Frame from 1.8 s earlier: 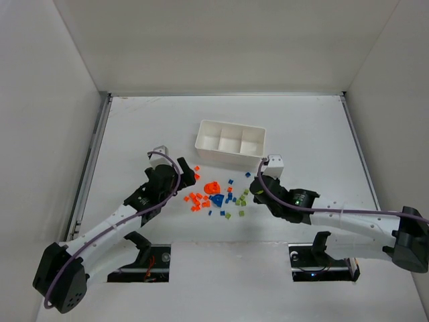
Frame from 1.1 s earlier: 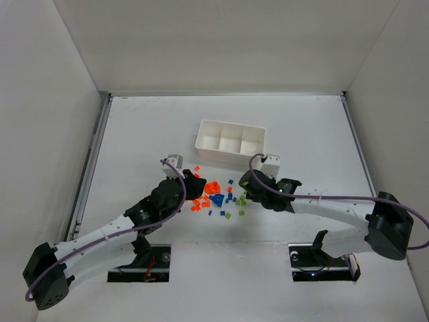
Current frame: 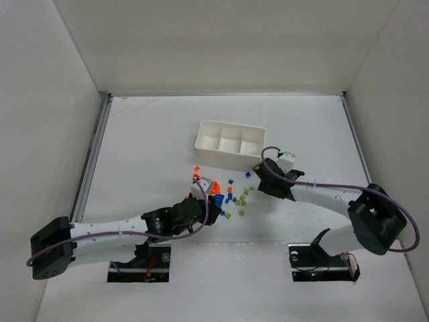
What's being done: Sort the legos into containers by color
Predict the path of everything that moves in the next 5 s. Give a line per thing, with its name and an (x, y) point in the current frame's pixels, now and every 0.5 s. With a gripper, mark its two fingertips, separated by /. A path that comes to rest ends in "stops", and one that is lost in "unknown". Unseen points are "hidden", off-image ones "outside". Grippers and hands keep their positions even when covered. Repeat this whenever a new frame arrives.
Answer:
small green lego: (228, 215) (228, 215) hidden hidden hidden hidden hidden hidden hidden (233, 150) (233, 150)
robot's left gripper: (215, 205)/(221, 208) (218, 211)/(226, 216) (218, 212)/(229, 219) (222, 214)/(230, 220) (224, 213)/(232, 218) (228, 213)/(231, 215) (222, 197)/(226, 198) (209, 181)/(213, 181) (217, 153)/(220, 152) (224, 140)/(230, 139) (220, 148)/(228, 148)
robot's right gripper: (264, 186)/(274, 189) (264, 181)/(272, 184) (266, 182)/(269, 183) (263, 174)/(266, 175) (263, 171)/(266, 172) (260, 169)/(263, 169) (242, 150)/(246, 150) (226, 136)/(233, 136) (239, 140)/(242, 140) (240, 189)/(249, 187) (240, 215)/(248, 212)

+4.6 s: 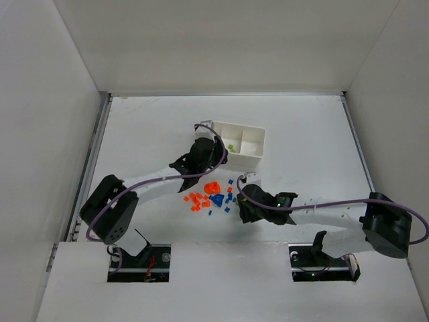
small blue lego: (210, 213) (210, 213) hidden hidden hidden hidden hidden hidden hidden (207, 145) (207, 145)
robot's left gripper: (217, 152)/(226, 152) (207, 176)/(215, 176) (205, 196)/(212, 197) (204, 207)/(213, 210) (202, 211)/(212, 215) (206, 210)/(214, 213) (209, 206)/(211, 207) (211, 148)/(214, 148) (210, 138)/(215, 137) (210, 156)/(216, 156) (212, 192)/(219, 193)
robot's right gripper: (241, 215)/(249, 213) (238, 216)/(245, 214) (241, 211)/(243, 210) (231, 148)/(233, 148) (225, 141)/(230, 141) (233, 148)/(238, 147) (251, 177)/(255, 176) (242, 198)/(249, 196) (242, 210)/(250, 208) (243, 206)/(248, 204) (245, 201)/(245, 201)

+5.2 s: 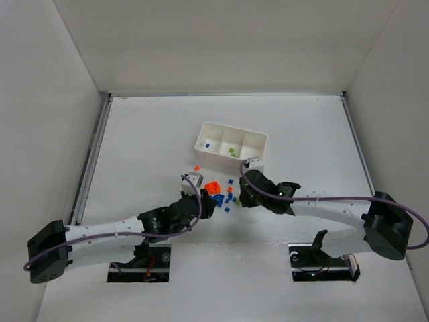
large curved blue lego: (217, 200) (217, 200) (217, 200) (217, 200) (217, 200) hidden (225, 197) (228, 196) stops
small green lego: (238, 202) hidden hidden (237, 195) (237, 195) (237, 195) (237, 195) (238, 195) stops
small blue lego: (230, 195) hidden (230, 195) (230, 195) (230, 195) (230, 195) (231, 195) (233, 195) (237, 202) stops
robot's left gripper: (209, 198)/(216, 200) (207, 204)/(214, 206) (208, 206)/(217, 208) (210, 206)/(219, 208) (212, 206)/(221, 208) (214, 204)/(223, 206) (217, 199)/(224, 201) (220, 197)/(228, 199) (222, 197)/(225, 198) (214, 191)/(222, 192) (223, 186)/(229, 187)
robot's right gripper: (240, 198)/(245, 197) (239, 203)/(247, 202) (241, 197)/(244, 197) (244, 179)/(247, 179) (231, 145)/(234, 145) (232, 148)/(241, 148) (241, 192)/(248, 191) (242, 197)/(251, 196) stops

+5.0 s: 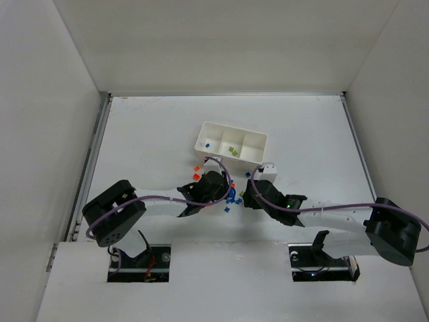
small blue lego: (232, 201) (232, 202) (232, 202) (232, 202) (214, 215) (182, 224) (171, 222) stops
robot's left gripper: (224, 187)/(229, 187) (227, 186)/(230, 186) (228, 180)/(230, 180) (227, 186)/(231, 186) (228, 191)/(232, 191) (229, 192)/(230, 192) (228, 185)/(229, 185) (223, 192)/(228, 192) (226, 196)/(230, 196) (228, 192)/(231, 192) (228, 191)/(233, 191)

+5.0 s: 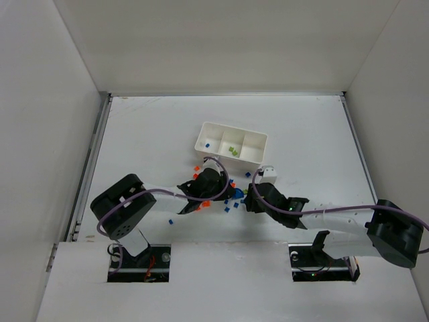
large curved blue lego: (237, 194) (239, 194) (237, 188) (224, 162) (212, 144) stops
small blue lego: (207, 145) (207, 145) (207, 145) (207, 145) (207, 145) (215, 140) stops
robot's left gripper: (230, 191)/(235, 191) (233, 189)/(236, 189) (232, 188)/(233, 188) (222, 169)/(223, 168) (207, 141)/(208, 140) (204, 136)/(207, 134) (194, 146)/(201, 144) (178, 181)/(185, 179) (170, 206)/(178, 205) (172, 217)/(178, 216) (169, 220)/(177, 218)
robot's right gripper: (244, 200)/(252, 199) (245, 200)/(252, 199) (245, 200)/(253, 199) (245, 201)/(253, 200) (246, 202)/(253, 201) (246, 200)/(250, 199) (247, 197)/(250, 197) (236, 151)/(238, 151) (227, 140)/(234, 140) (230, 145)/(238, 145) (232, 169)/(239, 168)

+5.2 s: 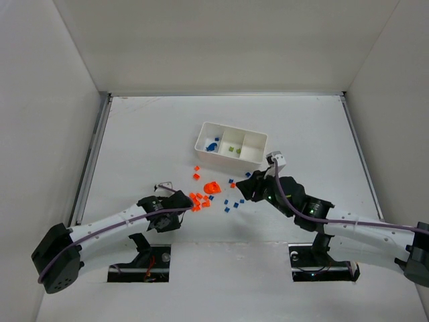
robot's left gripper: (166, 227)/(172, 226) (166, 226)/(173, 225) (165, 226)/(172, 224) (166, 225)/(173, 223) (170, 221)/(173, 220) (190, 179)/(193, 178) (202, 134)/(204, 132) (207, 133)/(209, 132) (207, 135)/(215, 131) (212, 147)/(219, 145) (222, 185)/(230, 186)
robot's right gripper: (237, 182)/(243, 181) (236, 186)/(242, 184) (232, 191)/(238, 188) (232, 190)/(238, 188) (233, 190)/(238, 188) (244, 184)/(247, 183) (257, 186)/(264, 188) (254, 201)/(261, 202) (248, 190)/(255, 191) (249, 187)/(252, 187) (252, 185)/(254, 185)

